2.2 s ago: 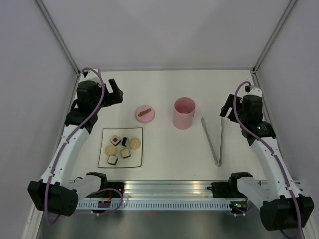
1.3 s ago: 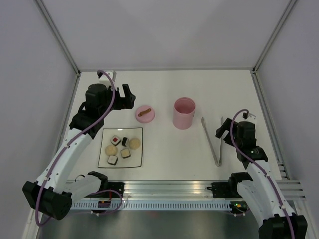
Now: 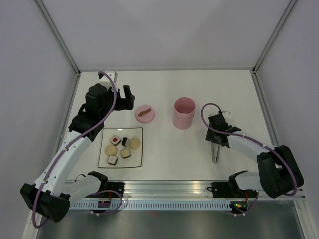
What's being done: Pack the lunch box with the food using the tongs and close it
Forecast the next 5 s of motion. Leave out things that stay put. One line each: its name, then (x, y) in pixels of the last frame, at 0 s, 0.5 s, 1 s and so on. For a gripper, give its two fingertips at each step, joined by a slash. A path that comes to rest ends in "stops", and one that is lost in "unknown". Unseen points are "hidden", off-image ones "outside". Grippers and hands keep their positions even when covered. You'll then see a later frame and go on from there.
metal tongs: (215, 137) (214, 122) (215, 121) (214, 120) (213, 120) (214, 111) (213, 93) (191, 79) (172, 100) (160, 128) (153, 143)
robot's left gripper: (116, 95)/(134, 96) (115, 95)/(133, 96) (116, 95)/(134, 97) (116, 95)/(134, 97) (116, 95)/(134, 97) (117, 96)/(135, 98) (117, 97)/(135, 99) (107, 99)/(126, 97) (74, 105)/(90, 94) (77, 118)/(93, 107) (78, 118)/(94, 108)
robot's right gripper: (210, 137)/(220, 140) (207, 125)/(219, 128) (206, 124)/(220, 128) (205, 124)/(219, 128) (207, 124)/(216, 127) (208, 115)/(217, 117) (207, 98)/(216, 100) (189, 81)/(199, 80) (155, 119)/(162, 114) (156, 146)/(161, 139) (154, 149)/(159, 141)

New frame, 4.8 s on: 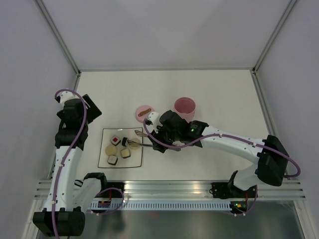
metal tongs: (153, 142) (153, 145) (154, 146) (152, 140) (174, 110) (198, 109) (197, 112) (194, 112) (185, 113) (150, 129) (135, 146)
round tan biscuit: (135, 143) (135, 143) (135, 143) (134, 136) (159, 99) (186, 95) hidden hidden hidden hidden hidden
robot's right gripper: (154, 148)/(159, 140) (153, 151)/(158, 142) (155, 152)/(159, 144) (152, 144)/(156, 138) (178, 110)/(183, 108) (197, 111)/(202, 110) (196, 118)/(201, 117) (192, 117)/(202, 114) (184, 115)/(193, 111) (151, 134)/(157, 127) (137, 150)/(141, 142)

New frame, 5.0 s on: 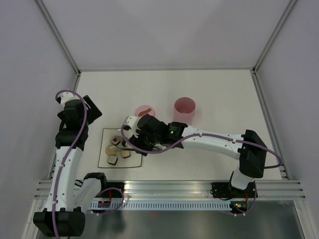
metal tongs: (135, 146) (141, 144) (145, 142) (148, 133) (176, 119) (201, 111) (199, 114) (191, 109) (162, 127) (150, 148) (148, 151)
black and white sushi piece: (125, 142) (125, 142) (125, 140) (131, 129) (163, 110) (191, 98) hidden hidden hidden (187, 113) (187, 113)
robot's right gripper: (136, 151)/(141, 143) (142, 147)/(147, 139) (145, 146)/(149, 139) (148, 138)/(151, 134) (176, 104)/(181, 102) (201, 113)/(206, 112) (197, 119)/(204, 117) (192, 114)/(202, 112) (158, 131)/(164, 125) (151, 155)/(154, 146) (149, 156)/(152, 147)

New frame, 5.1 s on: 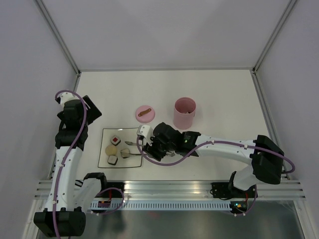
metal tongs: (148, 151) (148, 154) (148, 153) (157, 144) (178, 129) (197, 115) (191, 121) (185, 128) (181, 143) (177, 157) (176, 158)
yellow-topped sushi piece: (126, 153) (126, 153) (126, 152) (137, 140) (163, 119) (186, 99) hidden hidden hidden hidden hidden
robot's right gripper: (149, 156)/(152, 148) (149, 159)/(152, 150) (150, 159)/(151, 152) (150, 145)/(153, 139) (177, 113)/(183, 110) (196, 116)/(203, 115) (192, 118)/(204, 115) (184, 111)/(192, 109) (183, 114)/(194, 110) (179, 145)/(190, 136) (174, 158)/(181, 147)

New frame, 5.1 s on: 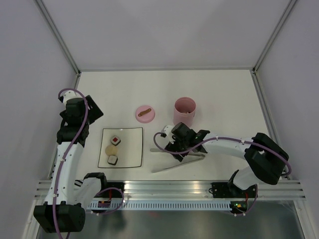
metal tongs: (176, 158) (174, 156) (195, 138) (219, 118) (222, 126) (219, 128) (219, 128) (217, 128) stops
robot's right gripper: (175, 157)/(181, 147) (177, 151)/(177, 151) (191, 131)/(191, 131) (222, 116)/(222, 116) (226, 132)/(226, 132) (220, 128)/(229, 131) (214, 122)/(229, 125) (209, 128)/(225, 131) (209, 129)/(224, 131) stops

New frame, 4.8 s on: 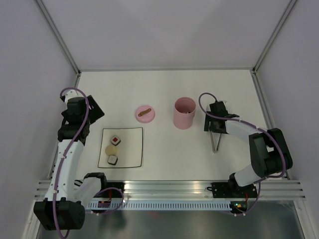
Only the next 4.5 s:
metal tongs: (216, 128) (215, 127) (214, 127) (212, 125) (211, 124) (212, 118) (212, 105) (208, 97) (195, 93) (176, 95)
robot's right gripper: (209, 129)/(223, 131) (206, 129)/(220, 132) (206, 127)/(219, 130) (205, 126)/(218, 129) (204, 125)/(215, 127) (206, 125)/(214, 126) (207, 107)/(215, 109) (205, 96)/(214, 98) (195, 90)/(204, 92) (170, 94)/(178, 94)

